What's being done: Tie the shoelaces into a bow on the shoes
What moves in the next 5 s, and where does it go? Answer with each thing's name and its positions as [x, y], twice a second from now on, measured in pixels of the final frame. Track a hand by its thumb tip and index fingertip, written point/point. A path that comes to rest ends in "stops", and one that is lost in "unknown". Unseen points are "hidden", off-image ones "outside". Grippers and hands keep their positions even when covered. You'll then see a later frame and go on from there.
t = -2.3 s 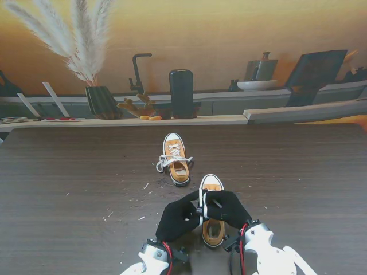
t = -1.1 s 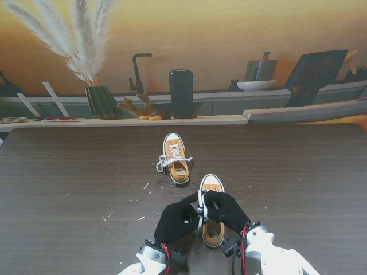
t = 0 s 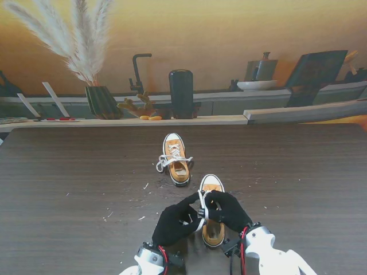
left black-gloved robot hand: [205, 221]/[202, 193] [205, 222]/[204, 192] [205, 222]/[205, 199] [203, 224]/[202, 205] [197, 218]/[198, 207] [198, 219]/[201, 206] stops
right black-gloved robot hand: [198, 213]/[205, 201] [198, 214]/[205, 203] [199, 216]/[206, 206] [198, 218]/[203, 210] [199, 221]/[202, 213] [198, 221]/[202, 213] [198, 222]/[201, 214] stops

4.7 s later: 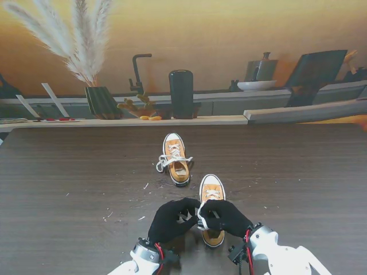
left black-gloved robot hand: [198, 218]/[202, 206] [196, 217]/[201, 207] [195, 218]/[199, 211] [195, 219]/[197, 211] [196, 218]/[200, 211] [196, 219]/[199, 212] [192, 219]/[194, 213] [187, 218]/[189, 213] stops
right black-gloved robot hand: [198, 223]/[201, 215] [196, 226]/[199, 217] [197, 224]/[200, 215] [196, 221]/[201, 214] [197, 221]/[202, 214] [199, 219]/[203, 212] [205, 216]/[207, 209] [209, 212]/[212, 205] [210, 209]/[214, 203] [212, 207]/[217, 201] [219, 204]/[223, 199]

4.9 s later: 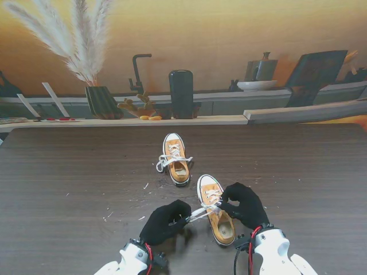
white shoelace: [209, 208] [212, 208] [214, 208] stops
left black-gloved robot hand: [188, 219]/[190, 214] [189, 221]/[192, 211] [193, 223]/[197, 209] [201, 223]/[204, 211] [204, 221]/[206, 213] [200, 220]/[202, 212] [192, 220]/[195, 212] [185, 222]/[187, 214] [178, 223]/[180, 216] [168, 220]/[166, 204] [156, 221]/[152, 198]
right black-gloved robot hand: [218, 205]/[222, 199] [222, 203]/[227, 198] [225, 203]/[230, 199] [223, 204]/[229, 200] [222, 206]/[229, 202] [226, 206]/[231, 202] [233, 205]/[238, 201] [241, 204]/[246, 200] [249, 203]/[254, 199] [249, 201]/[256, 189] [234, 213]/[238, 189]

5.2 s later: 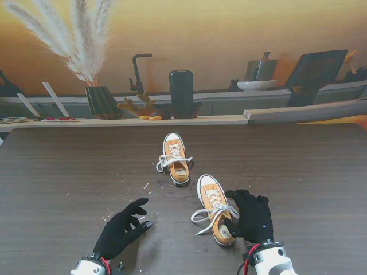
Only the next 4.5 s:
orange canvas sneaker: [216, 210] [216, 208] [216, 207] [216, 182] [220, 163] stops
white shoelace: [214, 210] [213, 208] [211, 207] [211, 180] [215, 160] stops
left black-gloved robot hand: [151, 223]/[148, 200] [147, 223]/[144, 201] [142, 223]/[140, 202] [142, 223]/[139, 202] [142, 223]/[140, 202] [143, 224]/[141, 203] [143, 225]/[141, 203] [144, 226]/[143, 203] [147, 227]/[147, 205] [150, 228]/[151, 207]
right black-gloved robot hand: [224, 221]/[225, 194] [221, 218]/[220, 193] [218, 216]/[214, 192] [217, 189]/[213, 167] [221, 166]/[217, 146] [220, 167]/[219, 147] [218, 178]/[219, 157] [213, 213]/[215, 190] [216, 216]/[219, 195] [219, 219]/[223, 200]

